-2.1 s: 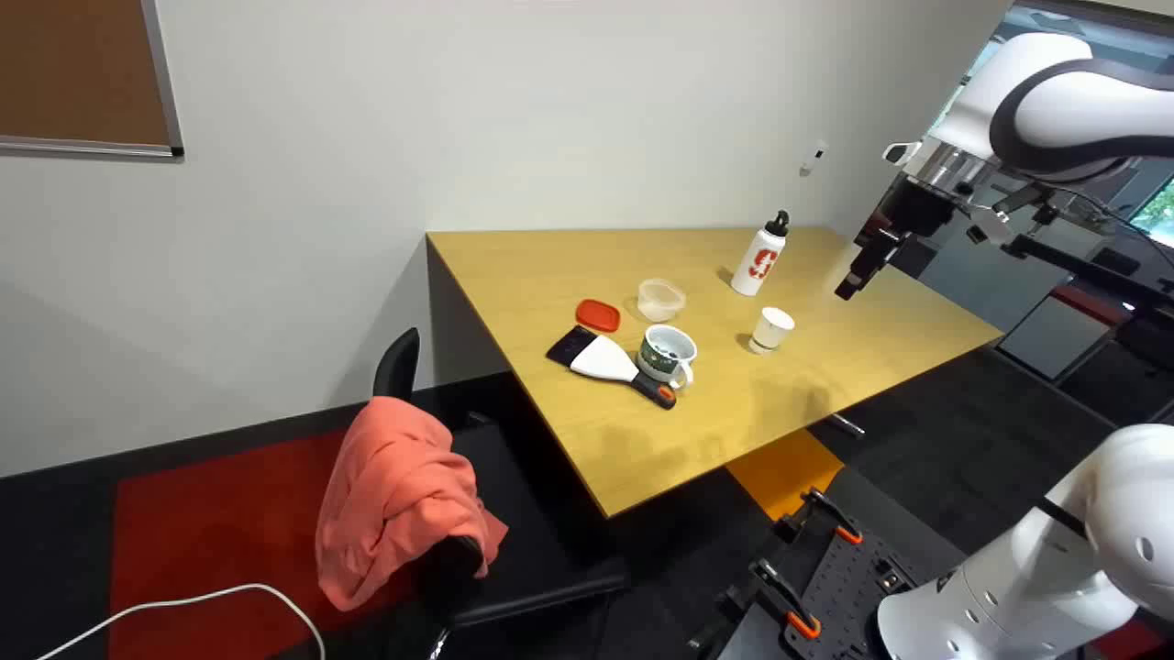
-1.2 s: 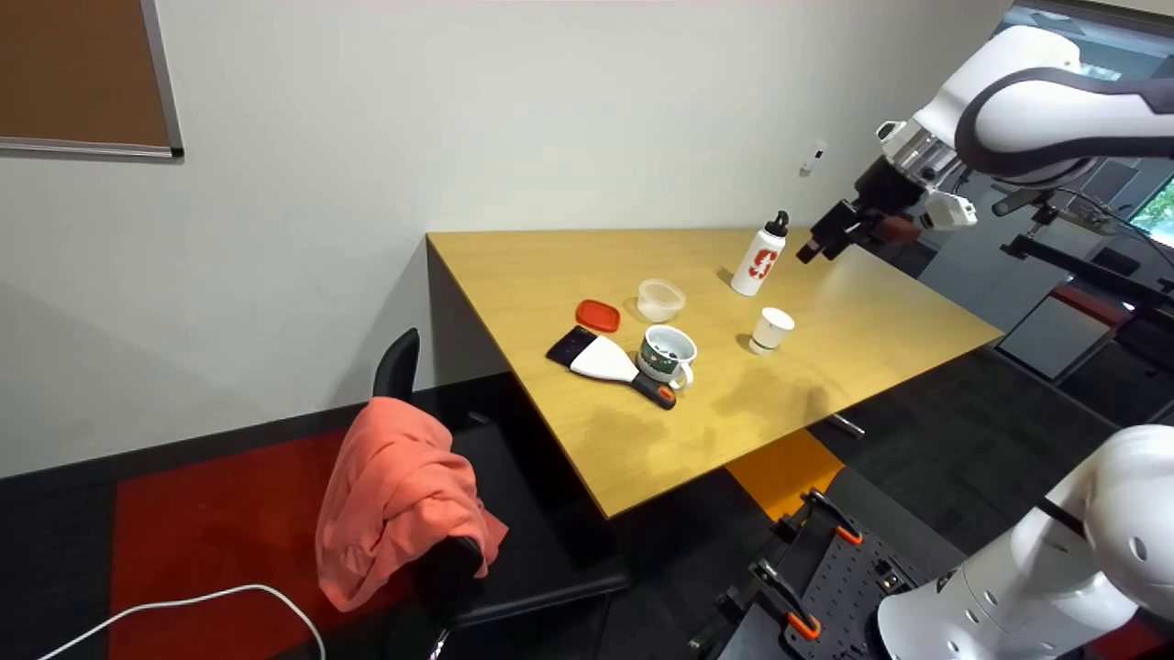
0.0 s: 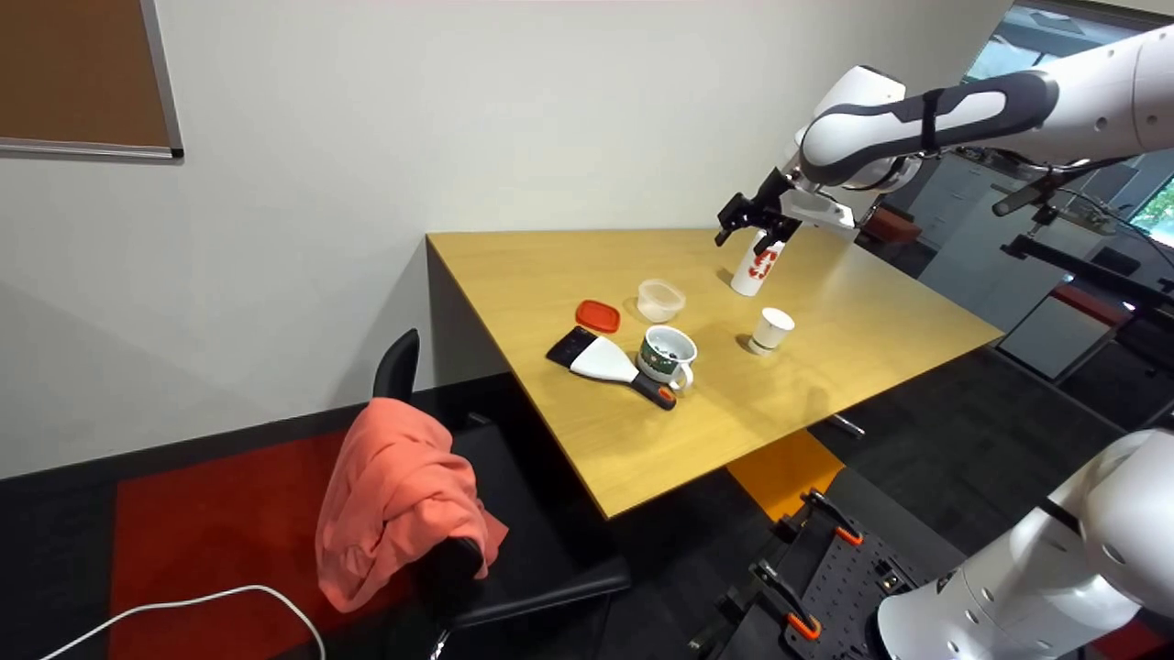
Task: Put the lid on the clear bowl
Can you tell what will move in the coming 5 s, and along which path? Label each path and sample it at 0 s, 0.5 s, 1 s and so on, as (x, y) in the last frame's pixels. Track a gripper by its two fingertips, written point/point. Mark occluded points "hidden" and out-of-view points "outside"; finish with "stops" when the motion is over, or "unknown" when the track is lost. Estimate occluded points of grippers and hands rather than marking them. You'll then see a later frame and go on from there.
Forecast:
gripper: (754, 252)/(719, 243) (719, 268)/(683, 257) (686, 282)/(652, 271) (668, 298)/(635, 289) (666, 298)/(633, 289) (662, 312)/(629, 303) (654, 318)/(623, 309) (644, 320)/(619, 311) (633, 324)/(612, 316) (626, 328)/(610, 322) (620, 325)/(611, 322)

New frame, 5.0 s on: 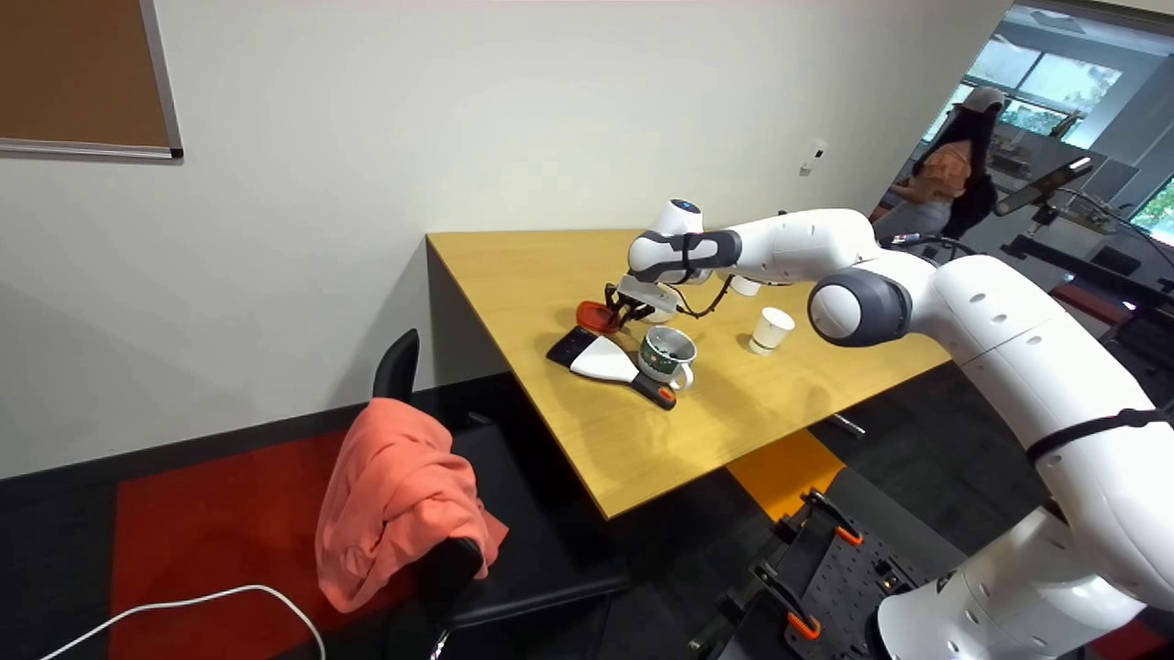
red plastic lid: (598, 317) (616, 296) (635, 275) (674, 271) (683, 278) (684, 282) (684, 282) (678, 284) (671, 286) stops
gripper: (620, 325)/(611, 322) (623, 310)/(615, 307) (657, 280)/(649, 278) (699, 272)/(693, 272) (701, 276)/(695, 276) (703, 284)/(697, 284) (703, 283)/(697, 283) (697, 284)/(691, 284) (689, 287)/(683, 287) stops

